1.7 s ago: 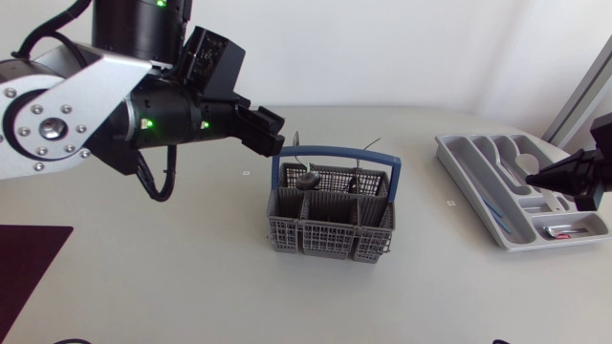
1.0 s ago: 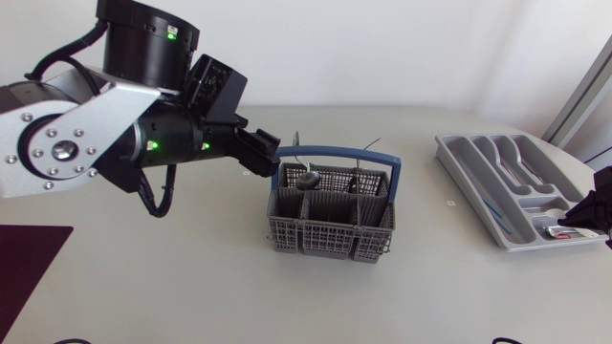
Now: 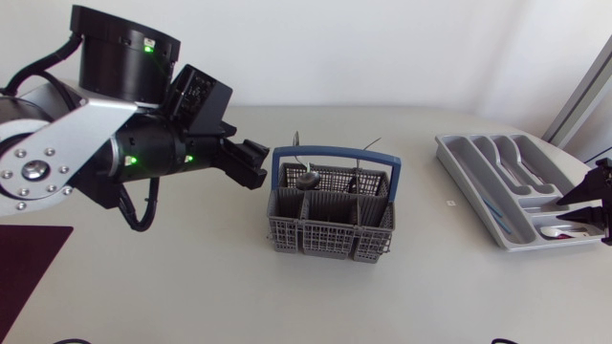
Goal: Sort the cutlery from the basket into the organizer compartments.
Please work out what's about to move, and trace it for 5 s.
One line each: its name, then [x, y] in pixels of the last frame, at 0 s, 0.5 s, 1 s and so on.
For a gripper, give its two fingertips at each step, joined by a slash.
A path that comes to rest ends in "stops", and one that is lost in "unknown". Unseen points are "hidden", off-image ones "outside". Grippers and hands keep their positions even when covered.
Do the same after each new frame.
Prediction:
metal fork: [361, 172] [361, 172] [361, 172] [361, 172] [365, 179] [366, 200] [366, 206] stops
shiny metal spoon: [298, 164] [298, 164] [298, 164] [298, 164] [310, 156] [325, 158] stops
small pale green utensil: [306, 172] [306, 172] [306, 172] [306, 172] [315, 169] [321, 173] stops
robot's left gripper: [236, 138]/[269, 161] [237, 172]/[266, 199] [263, 213]/[274, 226] [283, 236]/[283, 237] [268, 219]/[268, 219] [265, 198]/[265, 198] [252, 165]/[256, 170] [293, 145]/[296, 166] [300, 159]/[297, 180] [299, 164]/[292, 183] [298, 171]/[295, 178]
robot's right gripper: [554, 221]/[554, 207] [493, 205]/[494, 181] [414, 185]/[417, 178] [380, 166]/[380, 166] [374, 182]/[374, 182] [373, 218]/[373, 218] [394, 214]/[394, 212] [398, 227]/[400, 218] [396, 234]/[397, 224] [394, 238]/[395, 228] [394, 243]/[395, 233]

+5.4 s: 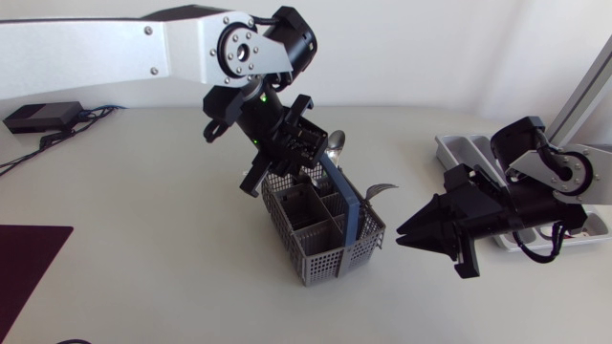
gray cutlery basket with blue handle: [322, 212] [332, 200] [336, 195] stops
metal spoon: [310, 177] [313, 158] [303, 158] [291, 179] [291, 211] [290, 242] [299, 246] [311, 243] [321, 241] [355, 256] [434, 216]
metal fork: [366, 206] [372, 198] stops
shiny metal spoon: [329, 161] [347, 153] [354, 150] stops
small pale green utensil: [324, 175] [341, 164] [348, 160] stops
robot's left gripper: [297, 176]/[294, 180] [305, 159]/[303, 163] [293, 170]/[290, 174] [255, 183]/[255, 183] [228, 229]/[228, 229] [242, 279]/[242, 279] [285, 274]/[285, 274] [281, 260]/[281, 260] [299, 239]/[294, 254] [307, 189]/[308, 208] [296, 147]/[302, 164]
robot's right gripper: [396, 245]/[396, 235] [396, 249]/[397, 239] [398, 254]/[398, 243] [391, 248]/[391, 234] [357, 257]/[358, 236] [330, 247]/[333, 222] [317, 246]/[320, 220] [313, 237]/[313, 234] [320, 251]/[320, 251] [356, 266]/[356, 266] [428, 227]/[428, 227]

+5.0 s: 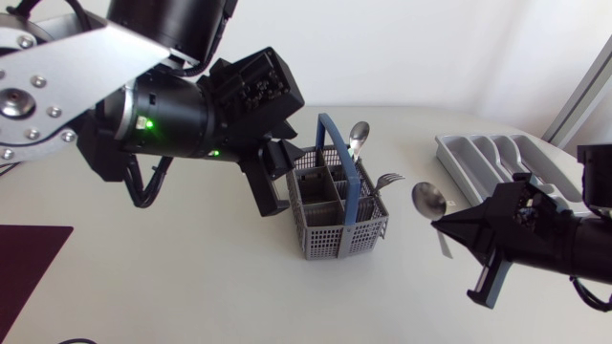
metal spoon: [434, 216] [483, 175] [506, 151] [494, 151] [490, 156] [492, 160] [493, 162] hidden hidden [493, 162] [493, 162]
metal fork: [375, 194] [375, 194] [375, 194] [375, 194] [375, 194] [375, 194] [375, 194] [375, 194] [369, 203] [364, 209] [364, 209]
shiny metal spoon: [354, 150] [354, 150] [354, 150] [354, 150] [354, 150] [354, 150] [354, 150] [356, 150] [363, 157] [367, 162] [367, 162]
small pale green utensil: [348, 160] [348, 160] [348, 160] [348, 160] [348, 160] [348, 160] [348, 160] [349, 160] [353, 166] stops
robot's left gripper: [296, 147]/[302, 164] [286, 131]/[295, 145] [282, 132]/[291, 145] [281, 138]/[290, 150] [277, 140]/[292, 159] [267, 149]/[281, 167] [259, 162]/[268, 171] [284, 163]/[287, 166] [293, 158]/[295, 161] [288, 162]/[291, 165] [262, 165]/[265, 169]
robot's right gripper: [428, 227]/[428, 227] [492, 186]/[492, 186] [507, 149]/[507, 149] [490, 150]/[490, 150] [485, 159]/[487, 159] [490, 154]/[504, 150] [446, 170]/[455, 165] [404, 206]/[404, 205] [372, 226]/[372, 226] [376, 222]/[378, 219] [382, 218]/[388, 208]

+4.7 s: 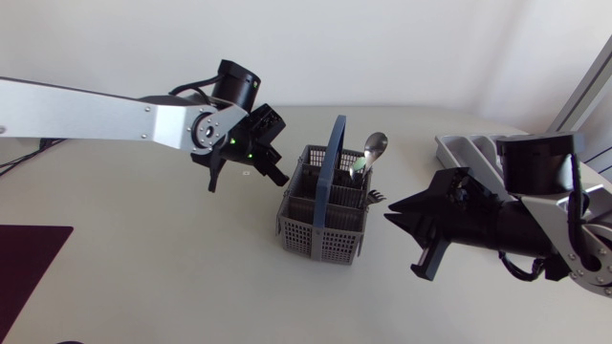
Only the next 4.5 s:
metal fork: [364, 209] [364, 209] [364, 205] [368, 198] [388, 179] [401, 184] [406, 190] [403, 179] [395, 158] [388, 140]
robot's left gripper: [274, 162]/[277, 165] [264, 174]/[267, 178] [269, 172]/[272, 177] [276, 169]/[279, 174] [305, 177]/[310, 187] [346, 196]/[353, 218] [367, 206]/[374, 231] [368, 221]/[371, 237] [372, 232]/[372, 234] [367, 181]/[367, 181]
robot's right gripper: [384, 218]/[389, 210] [379, 210]/[386, 200] [371, 193]/[373, 191] [378, 180]/[378, 180] [408, 161]/[408, 161] [427, 168]/[427, 168] [429, 170]/[429, 170] [428, 177]/[428, 177] [424, 180]/[427, 174] [413, 167]/[437, 141]

